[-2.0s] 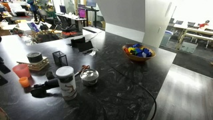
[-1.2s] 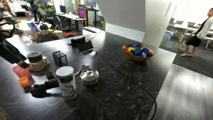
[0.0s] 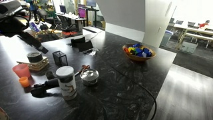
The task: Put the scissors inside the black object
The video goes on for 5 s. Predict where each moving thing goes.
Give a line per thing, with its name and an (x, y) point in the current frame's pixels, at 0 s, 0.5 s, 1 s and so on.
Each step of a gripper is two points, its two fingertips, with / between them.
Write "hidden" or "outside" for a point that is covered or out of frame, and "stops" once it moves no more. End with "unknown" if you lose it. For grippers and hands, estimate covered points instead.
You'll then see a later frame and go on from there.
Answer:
gripper: (46, 53)/(41, 51) (72, 53)/(63, 52) (75, 51)/(66, 51) (77, 54)/(68, 54) (82, 60)/(73, 61) (84, 63)/(75, 64) (87, 64)/(77, 65) (88, 66)/(78, 66) (92, 66)/(83, 65) (95, 67)/(86, 66) (97, 66)/(88, 66)

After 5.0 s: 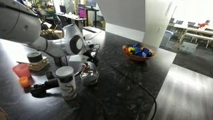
red-handled scissors: (81, 70) (81, 70) (81, 70) (81, 70) (81, 69) (82, 68) (85, 56) (85, 45) (82, 37) (74, 33) (65, 31)
gripper: (97, 66)/(88, 66) (98, 67)/(89, 67) (98, 70)/(89, 69) (95, 69)/(90, 69) (92, 70)/(92, 69) (93, 67)/(93, 67) (96, 54)/(95, 54) (96, 36)/(96, 36) (91, 28)/(90, 28) (83, 23)/(83, 23) (72, 21)/(72, 21)

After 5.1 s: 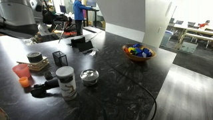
red-handled scissors: (63, 31) (62, 32) (63, 32) (62, 34) (61, 36) (62, 37) (63, 38) (63, 40) (63, 41) (62, 42) (62, 43)
gripper: (72, 20)/(71, 21) (71, 21)/(70, 22) (70, 23)/(70, 23) (68, 24)/(68, 24) (68, 26)/(67, 26) (67, 29)/(67, 30) (69, 30)/(69, 30) (70, 30)/(69, 30) (68, 31)/(68, 31) stops

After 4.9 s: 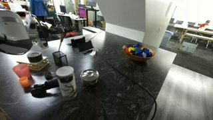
red-handled scissors: (62, 42) (61, 44) (62, 45) (62, 46) (62, 46) (62, 47) (63, 47) (62, 47) (61, 48) (60, 50) (60, 51)
gripper: (67, 32)/(67, 32) (67, 34)/(67, 34) (67, 35)/(67, 35) (68, 36)/(67, 37) (67, 37)/(67, 37) (67, 37)/(66, 37) (68, 37)/(65, 37) (67, 37)/(65, 38) (65, 38)/(61, 38) (62, 41)/(55, 40) (58, 47)/(50, 45)

